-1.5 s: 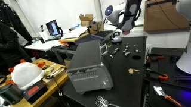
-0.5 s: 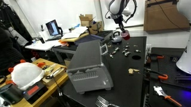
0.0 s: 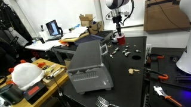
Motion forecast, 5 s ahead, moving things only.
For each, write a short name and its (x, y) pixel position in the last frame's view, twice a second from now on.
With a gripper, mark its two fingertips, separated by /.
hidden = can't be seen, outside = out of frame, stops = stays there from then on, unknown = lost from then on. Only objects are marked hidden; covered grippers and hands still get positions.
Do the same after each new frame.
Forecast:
red plastic cup: (121, 39) (116, 40) (112, 41) (109, 41) (110, 40) (112, 40) (114, 42) (112, 42) (110, 43) stops
gripper: (120, 36)/(120, 36) (114, 38)/(114, 38) (110, 39)/(110, 39) (110, 38)/(110, 38) (110, 38)/(110, 38) (112, 37)/(112, 37) (114, 39)/(114, 39) (113, 40)/(113, 40) (110, 40)/(110, 40) stops

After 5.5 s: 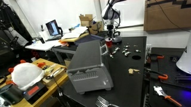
gripper: (110, 40)/(110, 40) (110, 40)/(110, 40) (111, 41)/(111, 41) (112, 40)/(110, 41) (112, 36)/(110, 37) (113, 32)/(112, 32) (116, 31)/(116, 30) (116, 29)/(119, 27) (116, 30)/(120, 26) (114, 29)/(118, 27) (113, 28)/(116, 28)

